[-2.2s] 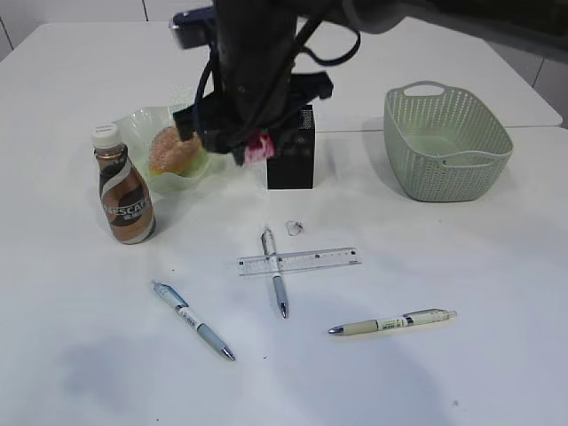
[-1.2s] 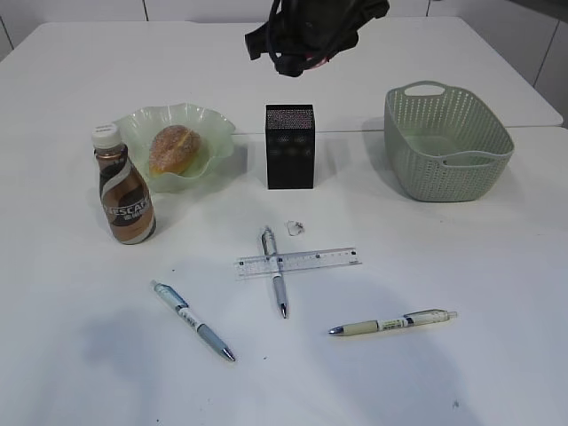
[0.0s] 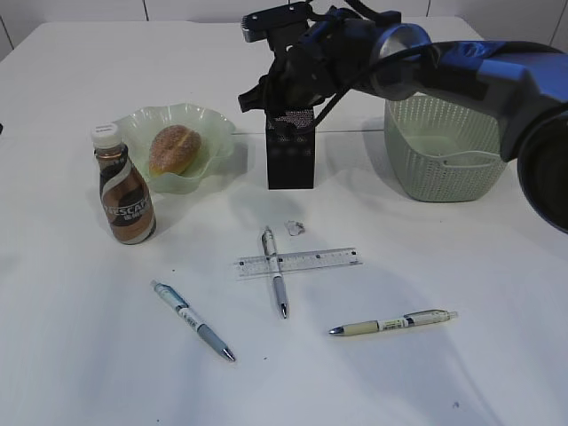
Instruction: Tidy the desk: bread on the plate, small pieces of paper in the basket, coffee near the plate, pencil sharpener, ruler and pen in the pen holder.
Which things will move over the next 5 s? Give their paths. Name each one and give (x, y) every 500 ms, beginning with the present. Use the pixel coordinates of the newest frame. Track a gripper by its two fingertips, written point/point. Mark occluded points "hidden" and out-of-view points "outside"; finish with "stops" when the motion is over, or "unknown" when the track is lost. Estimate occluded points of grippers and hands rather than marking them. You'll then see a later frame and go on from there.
robot's right gripper: (275, 104)/(296, 97) (283, 108)/(304, 102) (282, 109)/(304, 103) (279, 107)/(302, 101) (277, 108)/(303, 102) (280, 109)/(307, 103) (295, 62)/(325, 60) (324, 31)/(359, 29) (340, 35)/(377, 33) outside (352, 47)/(390, 40)

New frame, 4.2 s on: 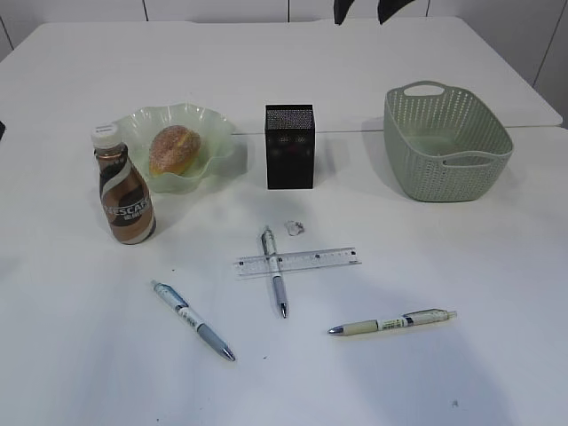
robot's right gripper: (342, 15)/(382, 15) outside (363, 116)/(394, 99) (369, 120)/(397, 100) (374, 125)/(381, 94) (356, 188)/(356, 160) (323, 195)/(328, 160) (313, 226)/(309, 190) (316, 253)/(304, 217) (309, 262)/(298, 227) (306, 270)/(295, 235)

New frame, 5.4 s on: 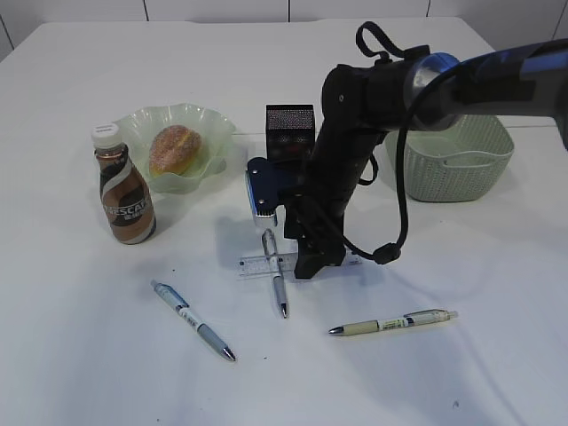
robot's right gripper: (305, 274)/(294, 239) (302, 270)/(292, 235) (299, 272)/(289, 238) (300, 280)/(290, 246) (300, 282)/(291, 251) (300, 282)/(291, 251) (298, 283)/(290, 251) (298, 283)/(289, 251) (297, 279)/(290, 254) (295, 281)/(289, 258) (294, 280)/(289, 261)

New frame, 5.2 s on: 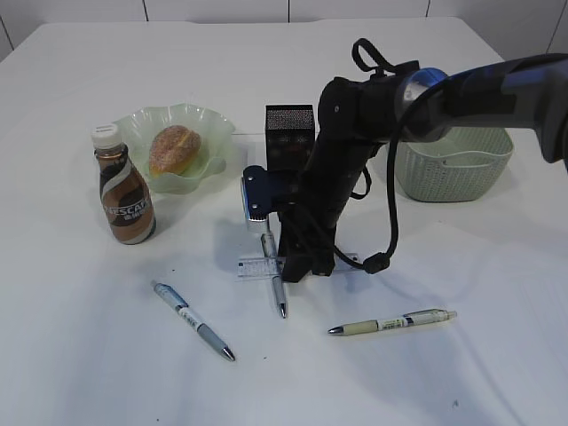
clear plastic ruler: (298, 264) (301, 268) (300, 254) (289, 216) (281, 189) (275, 180) (279, 152) (273, 115) (275, 88) (279, 63) (278, 50)
robot's right gripper: (294, 280)/(289, 261) (296, 283)/(291, 264) (300, 273)/(293, 255) (278, 226)/(282, 210) (264, 190)/(274, 177) (260, 182)/(273, 171) (265, 154)/(280, 148) (261, 114)/(277, 108) (258, 71)/(275, 65) (267, 37)/(286, 30) (265, 40)/(284, 34)

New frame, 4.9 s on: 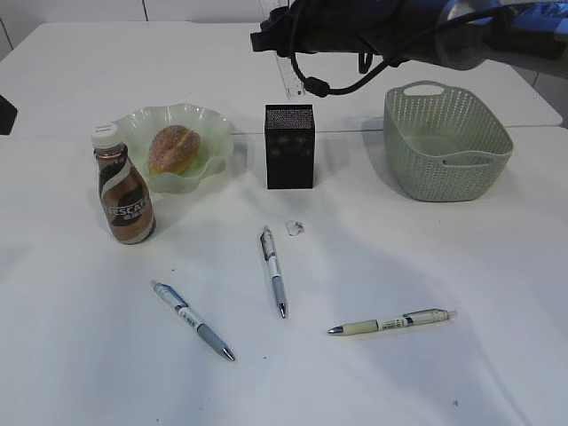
clear plastic ruler: (281, 43) (279, 59) (281, 73) (280, 88) (278, 94) (277, 96) (276, 99) (279, 112) (282, 125) (283, 132) (283, 132)
robot's left gripper: outside outside/(0, 109) outside/(6, 110) outside/(6, 110) outside/(6, 109) outside/(6, 109) outside/(6, 109) outside/(8, 102) outside/(4, 101) outside/(3, 101) outside/(9, 103)
robot's right gripper: (266, 34)/(285, 28) (269, 58)/(287, 53) (270, 67)/(288, 62) (269, 80)/(287, 77) (267, 85)/(285, 81) (263, 89)/(281, 86) (262, 90)/(282, 87) (259, 92)/(282, 88) (248, 65)/(271, 62) (278, 106)/(297, 96) (330, 135)/(353, 127)

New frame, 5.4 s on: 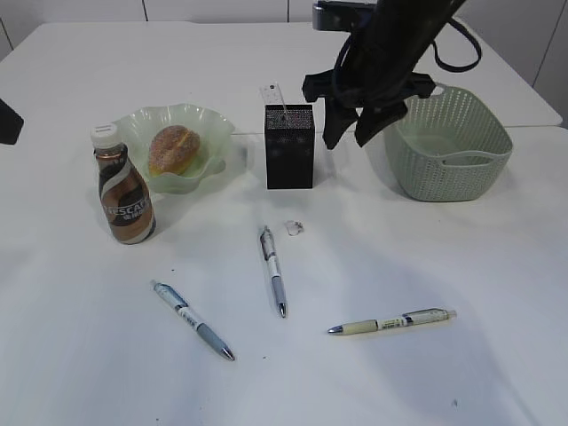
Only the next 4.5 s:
robot's left gripper: outside/(5, 127) outside/(2, 156) outside outside outside stops
robot's right gripper: (332, 144)/(359, 142) (296, 148)/(327, 150) (295, 151)/(328, 155) (279, 212)/(310, 210) (279, 248)/(309, 245) (255, 239)/(284, 238) (259, 263)/(288, 261) (260, 263)/(289, 261) (264, 261)/(292, 258) (263, 259)/(291, 257)

